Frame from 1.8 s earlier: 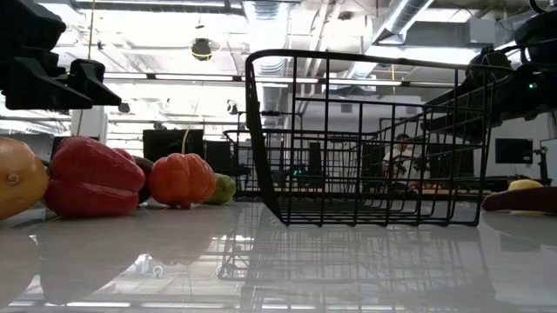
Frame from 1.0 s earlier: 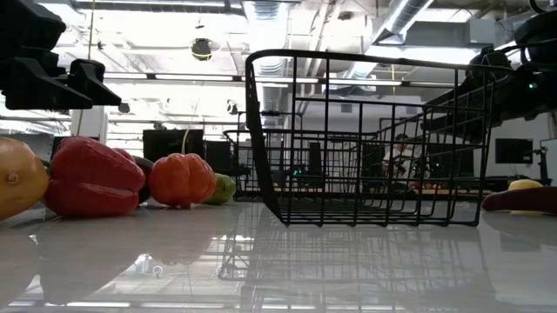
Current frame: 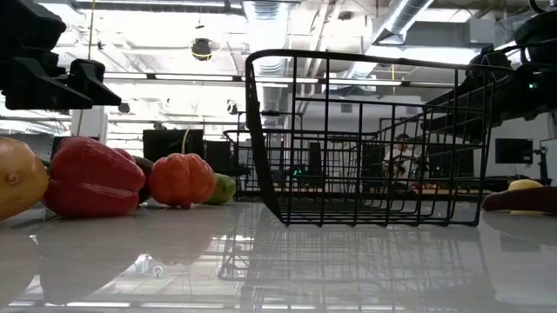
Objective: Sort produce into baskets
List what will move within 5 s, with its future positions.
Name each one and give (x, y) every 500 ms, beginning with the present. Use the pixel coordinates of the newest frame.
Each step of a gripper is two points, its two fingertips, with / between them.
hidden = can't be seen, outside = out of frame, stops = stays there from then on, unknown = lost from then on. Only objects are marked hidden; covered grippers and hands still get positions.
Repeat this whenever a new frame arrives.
robot's left gripper: (118, 102)/(92, 106) (118, 102)/(92, 106) (127, 79)/(106, 89) (124, 30)/(97, 10) (128, 27)/outside (136, 21)/outside outside outside outside outside outside
robot's right gripper: (422, 111)/(421, 130) (422, 111)/(421, 130) (422, 111)/(421, 130) (421, 110)/(421, 129) (420, 103)/(421, 129) (420, 104)/(422, 130) (423, 60)/(417, 91) (434, 8)/(422, 39) (471, 109)/(474, 123) (525, 169)/(526, 164) (523, 194)/(522, 184)

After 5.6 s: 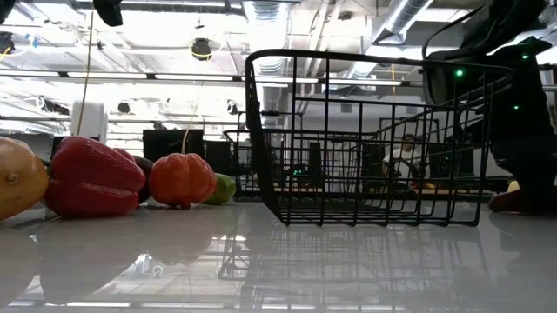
reddish-brown sweet potato: (531, 201) (514, 150) (386, 80) (359, 128) (332, 176) (321, 195) stops
white garlic bulb: hidden hidden hidden hidden hidden hidden hidden hidden hidden (518, 79) (423, 46)
robot's right gripper: (538, 212)/(538, 207) (477, 152)/(481, 148) (362, 40)/(369, 49) (358, 49)/(364, 60) outside/(545, 128) outside outside outside outside outside/(536, 102) (392, 23)/(383, 33)

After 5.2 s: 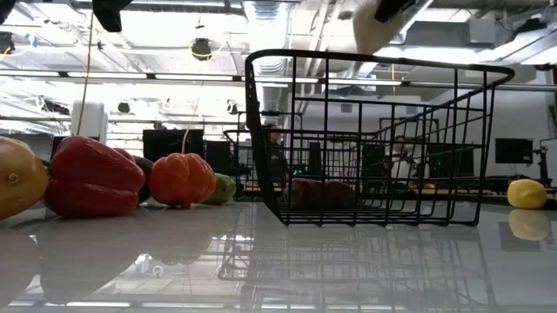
reddish-brown sweet potato: (321, 195) (321, 195) (321, 195) (321, 195) (321, 195) (321, 195) (321, 195) (307, 182) (305, 187) (307, 194) (307, 194)
white garlic bulb: (375, 29) (348, 190) (340, 192) (336, 193) (336, 193) (336, 193) (336, 193) (332, 181) (367, 190) (394, 198) (394, 198)
black wire basket: (372, 141) (372, 141) (372, 141) (372, 141) (372, 141) (372, 141) (372, 141) (374, 123) (369, 128) (366, 134) (366, 134)
robot's left gripper: outside outside outside (163, 4)/outside (135, 7)/outside outside outside outside stops
robot's right gripper: (379, 20)/(370, 33) (448, 75)/(438, 72) (487, 128)/(478, 120) (534, 181)/(528, 170) (544, 180)/(539, 171) (539, 181)/(528, 169) outside/(549, 178) outside outside outside outside

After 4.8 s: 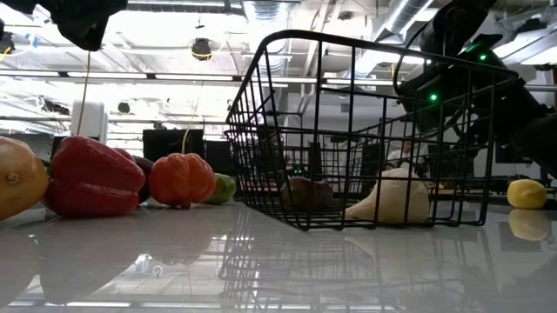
small green vegetable: hidden hidden hidden hidden hidden hidden hidden (436, 98) (362, 57) (314, 101) (290, 190)
robot's right gripper: outside outside outside outside outside outside (546, 160)/(545, 150) (424, 91)/(431, 100) (369, 27)/(372, 52) (308, 80)/(317, 82) (355, 112)/(365, 109)

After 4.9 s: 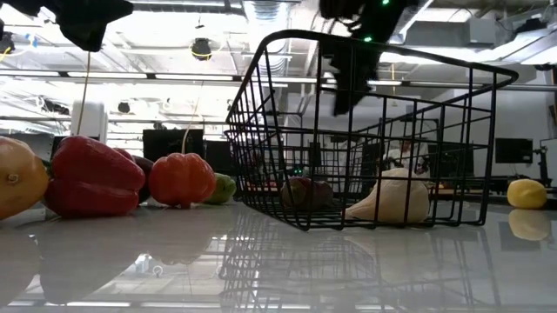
small green vegetable: (292, 190) (281, 190) stops
yellow squash: (527, 194) (527, 194) (527, 194) (527, 194) (530, 195) (532, 195) (517, 175) (498, 150) (415, 115) (342, 91) (332, 86)
robot's right gripper: (334, 113)/(344, 111) (428, 128)/(438, 120) (499, 175)/(496, 161) (511, 182)/(503, 164) (526, 194)/(512, 174) (544, 204)/(527, 186) (531, 181)/(519, 165) (499, 155)/(497, 144) (393, 116)/(401, 115) (324, 83)/(337, 83) (323, 87)/(337, 91)

